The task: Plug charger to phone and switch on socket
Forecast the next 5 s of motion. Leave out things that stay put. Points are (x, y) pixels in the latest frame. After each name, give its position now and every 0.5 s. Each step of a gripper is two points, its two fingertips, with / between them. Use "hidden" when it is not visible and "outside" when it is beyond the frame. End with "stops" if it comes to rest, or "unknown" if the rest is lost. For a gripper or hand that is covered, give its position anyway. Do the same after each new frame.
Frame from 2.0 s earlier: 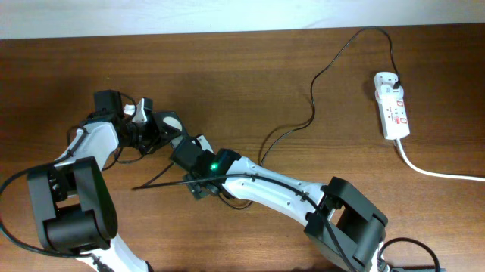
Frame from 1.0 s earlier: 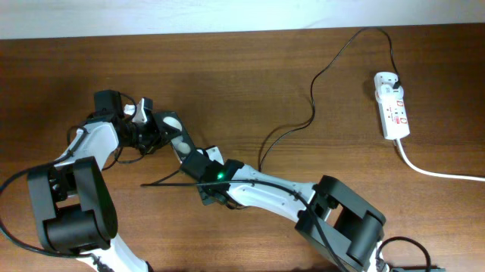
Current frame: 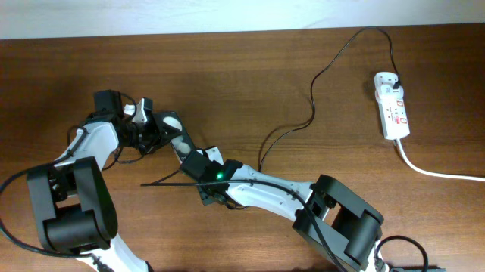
black Galaxy phone: (181, 141) (182, 141) (186, 135) (193, 128) (204, 129) (207, 126) stops
black charger cable: (309, 123) (309, 124) (309, 126) (307, 132) (306, 133) (307, 126) (303, 125) stops
robot's left gripper: (178, 132)/(178, 132) (178, 132)/(178, 132) (184, 126)/(184, 126) (197, 123)/(197, 123) (205, 125)/(205, 125) (209, 120)/(209, 120) stops
robot's right gripper: (212, 188)/(218, 185) (215, 187)/(217, 186) (214, 192)/(214, 192) (214, 200)/(214, 200) (212, 200)/(212, 200) (220, 174)/(220, 174) (215, 180)/(215, 180) (218, 170)/(218, 170) (219, 175)/(219, 175) (221, 171)/(221, 171) (218, 167)/(218, 167)

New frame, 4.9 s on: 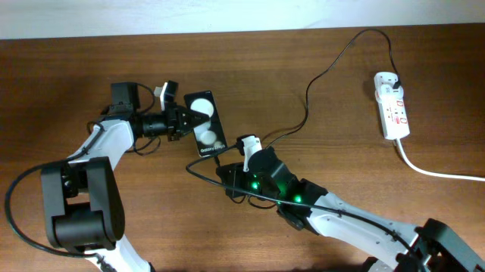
black Galaxy phone: (205, 124) (203, 121) (201, 118) (202, 118) (215, 128) (230, 132) (223, 134) (218, 138) (221, 141) (224, 144) (229, 146)
robot's left gripper: (208, 119)/(208, 119) (206, 116)/(206, 116) (204, 113)/(204, 113) (208, 118)/(208, 118) (213, 120)/(213, 120) (236, 129)/(236, 129) (219, 129)/(219, 129) (227, 134)/(227, 134) (222, 133)/(226, 133) (221, 140)/(222, 139) (215, 140)/(225, 138)
robot's right gripper: (220, 168)/(220, 168) (216, 164)/(216, 163) (214, 158)/(214, 158) (211, 137)/(231, 133) (243, 144)/(262, 140) (244, 160)/(255, 156) (261, 155)/(289, 152) stops

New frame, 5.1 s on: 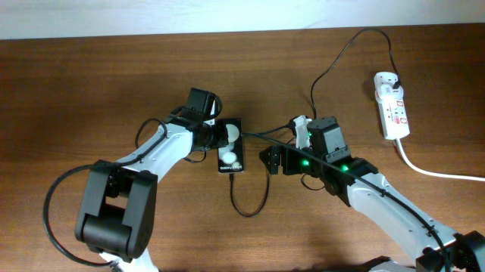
robot's left gripper: (216, 139)/(225, 137) (194, 136)/(211, 131) (185, 139)/(214, 129) (186, 134)/(215, 125) (182, 128)/(209, 116) stops
robot's right gripper: (262, 155)/(290, 152) (262, 155)/(290, 152) (262, 155)/(290, 152) (263, 157)/(291, 155) (263, 157)/(291, 155) (263, 132)/(294, 131) (349, 111)/(385, 124) (362, 123)/(394, 141) (417, 103)/(444, 131) (406, 105)/(429, 129) (403, 102)/(425, 126)

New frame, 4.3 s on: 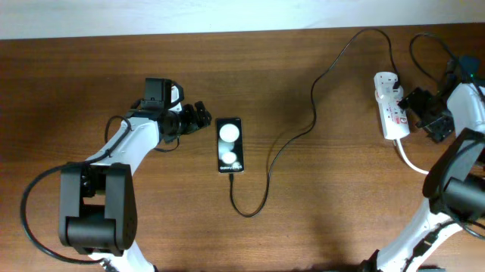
robot's left gripper: (182, 128)/(210, 116) (182, 128)/(210, 116) (182, 128)/(210, 116) (182, 128)/(210, 116) (182, 128)/(210, 116) (182, 128)/(210, 116) (182, 128)/(210, 116) (182, 128)/(210, 116) (182, 128)/(210, 116) (192, 129)/(220, 119) (193, 113)/(222, 104)
robot's right gripper: (405, 110)/(429, 135) (404, 101)/(426, 125) (402, 102)/(425, 126) (401, 102)/(424, 126) (397, 104)/(420, 128) (378, 115)/(408, 130) stops

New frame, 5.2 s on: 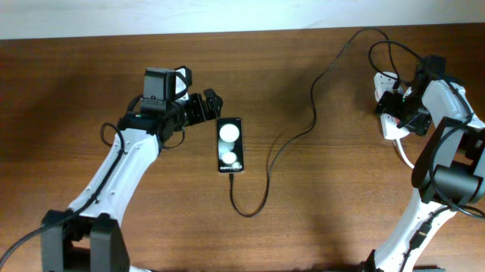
robot's left gripper: (192, 109)/(222, 101) (188, 106)/(219, 97) (175, 122)/(208, 115) (171, 175)/(203, 168) (177, 136)/(210, 143) (167, 161)/(200, 167) (161, 184)/(195, 190) (144, 168)/(184, 176) stops

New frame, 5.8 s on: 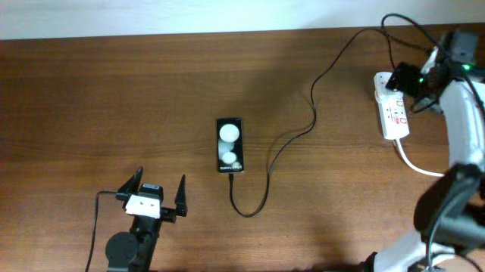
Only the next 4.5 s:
robot's right gripper: (392, 82)/(425, 99) (430, 51)/(473, 71) (434, 50)/(478, 70) (434, 50)/(478, 70) (405, 91)/(443, 110) (386, 125)/(422, 143) (365, 177)/(398, 195) (360, 192)/(393, 210) (349, 168)/(382, 180) (343, 163)/(377, 171)

